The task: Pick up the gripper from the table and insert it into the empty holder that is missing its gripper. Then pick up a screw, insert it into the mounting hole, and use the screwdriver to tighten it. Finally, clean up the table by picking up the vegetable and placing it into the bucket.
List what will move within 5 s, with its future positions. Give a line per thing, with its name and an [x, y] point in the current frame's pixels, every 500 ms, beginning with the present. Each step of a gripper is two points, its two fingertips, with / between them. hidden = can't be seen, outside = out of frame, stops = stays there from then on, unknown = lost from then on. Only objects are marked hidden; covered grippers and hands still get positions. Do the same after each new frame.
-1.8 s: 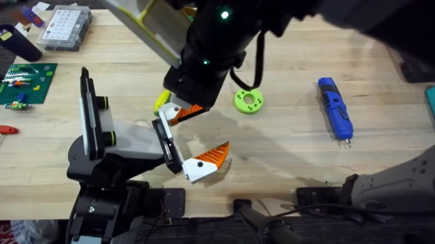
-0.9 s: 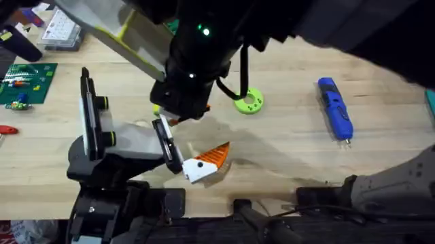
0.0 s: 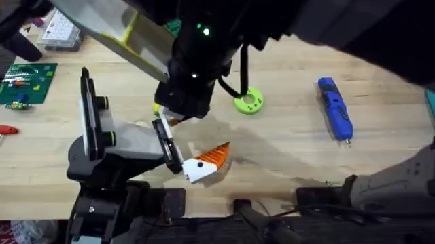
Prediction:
robot's right gripper: [175, 105]/[175, 105] [174, 105]/[174, 105] [176, 104]/[176, 104] [176, 104]/[176, 104] [177, 105]/[177, 105] [176, 109]/[176, 109] [176, 109]/[176, 109] [176, 110]/[176, 110] [178, 112]/[178, 112] [178, 112]/[178, 112] [176, 121]/[181, 105]

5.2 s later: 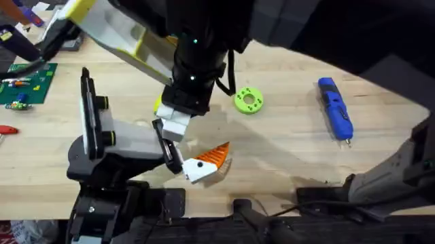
small black screw: hidden hidden [177, 110] [181, 120] [184, 127] stops
robot's left gripper: [211, 110]/[229, 144] [211, 110]/[229, 144] [211, 110]/[229, 144] [219, 126]/[219, 126] stops
robot's right gripper: [175, 129]/[189, 90] [176, 130]/[190, 91] [209, 137]/[221, 92] [219, 135]/[230, 90] [234, 107]/[256, 74] [286, 105]/[316, 84] [324, 94]/[362, 91] [321, 92]/[357, 88] [322, 98]/[355, 94] [314, 104]/[343, 101] [331, 102]/[331, 102]

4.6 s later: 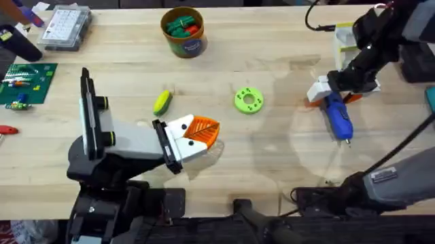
blue electric screwdriver: [336, 110] [337, 110] [337, 110] hidden hidden hidden hidden [202, 11] [195, 18] [182, 23] [177, 31]
robot's right gripper: [314, 104]/[342, 102] [331, 102]/[331, 102] [329, 101]/[329, 101] outside outside outside outside outside outside outside outside

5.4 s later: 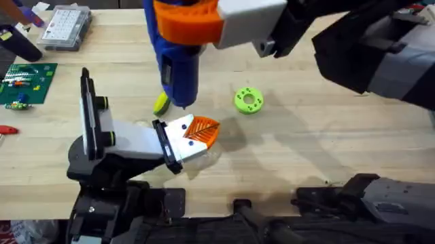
blue electric screwdriver: [173, 41] [173, 47] [169, 52] [170, 55] [168, 58] [167, 58] [166, 60] [167, 61] stops
robot's right gripper: [144, 2]/[144, 2] [149, 30]/[149, 30] [147, 47]/[147, 47] [153, 59]/[153, 59] [150, 66]/[150, 66] [150, 67]/[150, 67] [150, 69]/[150, 69] [151, 71]/[151, 71] stops

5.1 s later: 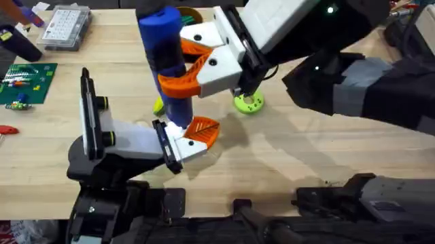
blue electric screwdriver: [167, 63] [167, 64] [167, 64] [168, 65] [151, 33] [196, 42] [231, 51] [265, 59] [287, 66] [290, 70] [290, 71]
small black screw: [184, 127] [184, 127] [184, 127] [184, 127] [184, 127] [184, 127] [184, 127] [184, 127] [183, 124] [179, 116] [176, 109]
robot's left gripper: [219, 126]/[219, 126] [219, 126]/[219, 126] [219, 127]/[219, 127] [219, 127]/[219, 127] [219, 126]/[219, 126] [219, 126]/[219, 126] [219, 126]/[219, 126] [219, 126]/[219, 126] [219, 126]/[219, 126] [218, 124]/[220, 129] [210, 110]/[229, 144]
robot's right gripper: [151, 74]/[151, 74] [152, 74]/[152, 74] [152, 75]/[152, 75] [152, 76]/[152, 76] outside [171, 5]/[171, 5] [237, 29]/[237, 29] [269, 48]/[269, 48] [276, 74]/[276, 74] [279, 81]/[279, 61] [286, 43]/[304, 5]

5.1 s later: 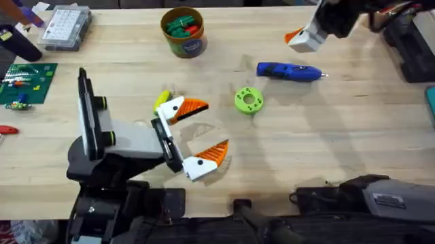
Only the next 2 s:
small black screw: [175, 108] [173, 106] [170, 104] [166, 102] [154, 97]
robot's right gripper: [290, 36]/outside [291, 54]/[317, 22] stops

